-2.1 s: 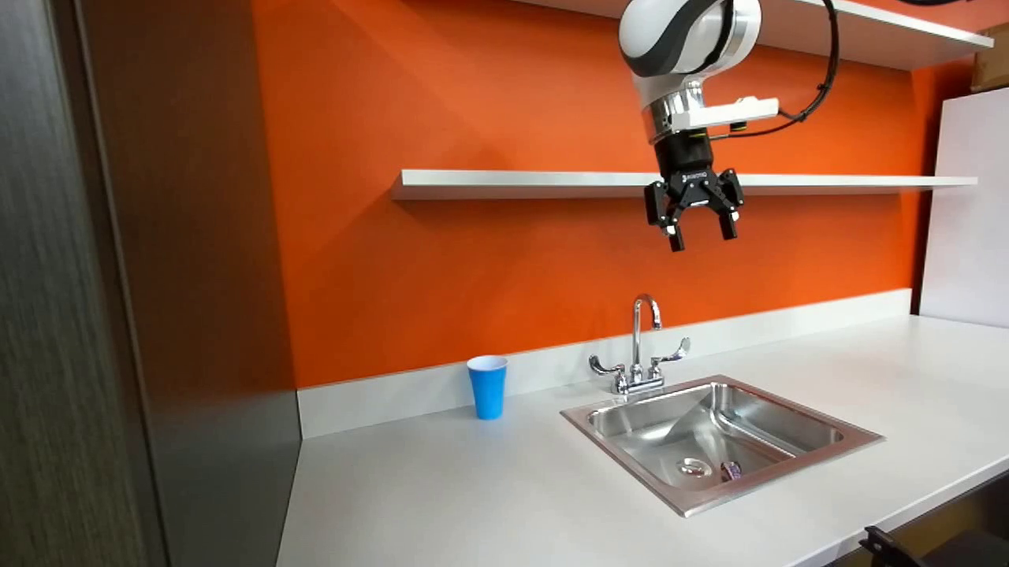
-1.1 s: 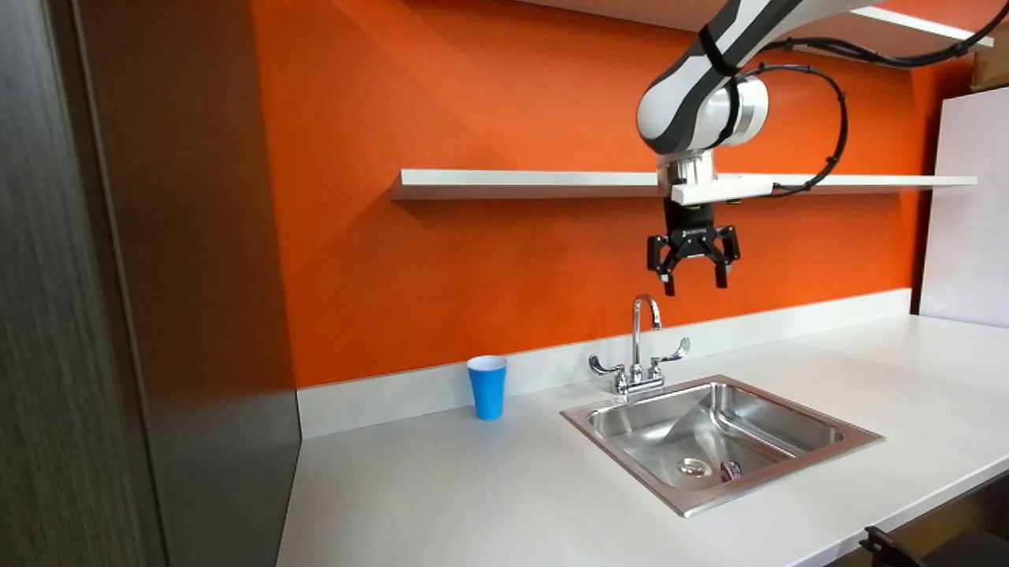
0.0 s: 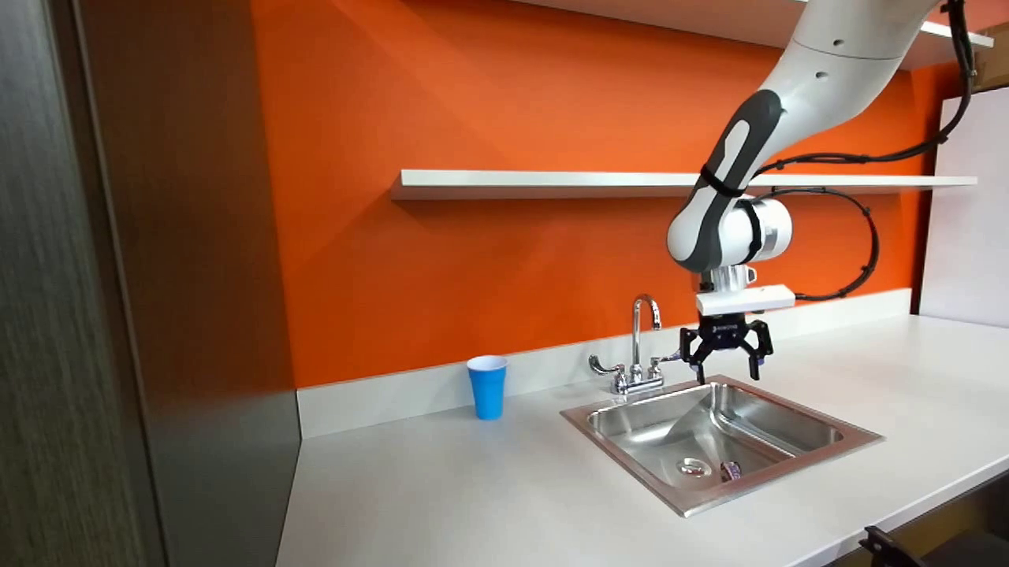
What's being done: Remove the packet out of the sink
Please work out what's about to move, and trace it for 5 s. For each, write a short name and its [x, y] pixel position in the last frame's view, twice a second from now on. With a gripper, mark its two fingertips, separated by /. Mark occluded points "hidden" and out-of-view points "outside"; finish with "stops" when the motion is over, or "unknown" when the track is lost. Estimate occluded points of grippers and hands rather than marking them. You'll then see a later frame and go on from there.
gripper: [753, 379]/[705, 384] [764, 416]/[715, 421] [773, 439]/[724, 444] [776, 455]/[727, 460] [776, 455]/[727, 460] [775, 456]/[726, 460] [764, 459]/[717, 463] [755, 471]/[708, 474] [757, 475]/[710, 478] stops

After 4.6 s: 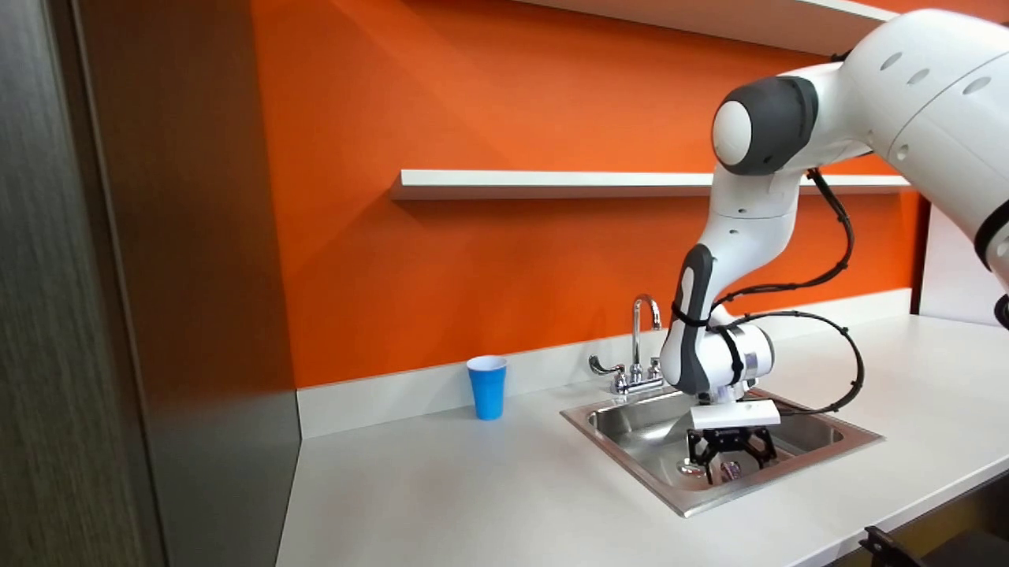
candy bar packet: [733, 477] [733, 477] [735, 477] [735, 477] [722, 465] [714, 447] [707, 428] [690, 417] [651, 427] [611, 449] [589, 467]
gripper: [760, 479]/[713, 483] [761, 480]/[714, 483] [750, 487]/[728, 489] [743, 488]/[733, 489] [733, 479]/[724, 480] [714, 447]/[705, 449] [708, 426]/[700, 429] [692, 413]/[686, 417] [646, 424]/[641, 429] [612, 449]/[607, 455] [590, 467]/[585, 475]

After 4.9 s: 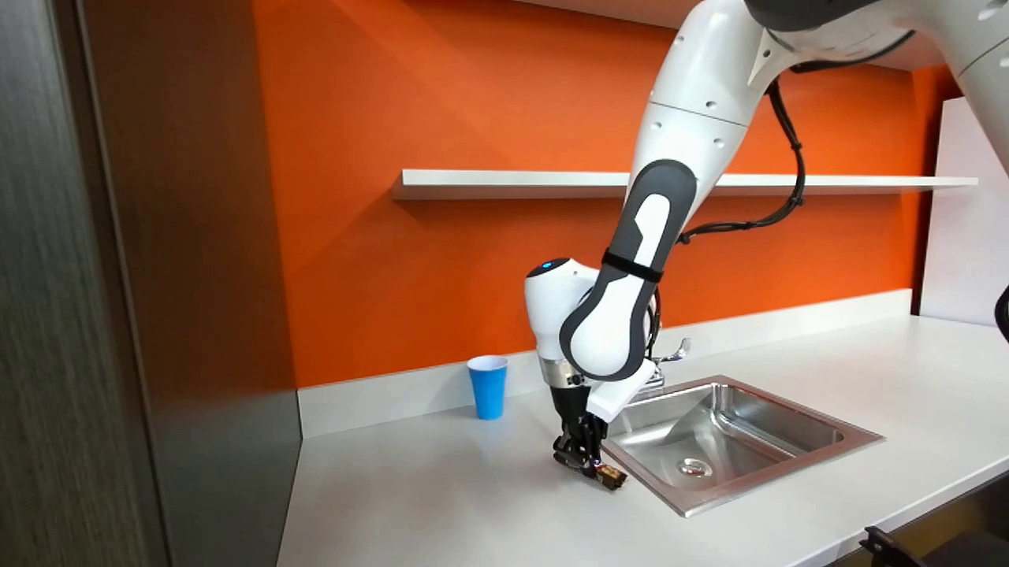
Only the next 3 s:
gripper: [594, 466]/[590, 473] [591, 456]/[577, 477] [615, 432]/[586, 460] [647, 426]/[609, 445] [684, 441]/[642, 460] [702, 450]/[660, 472] [720, 456]/[675, 478]

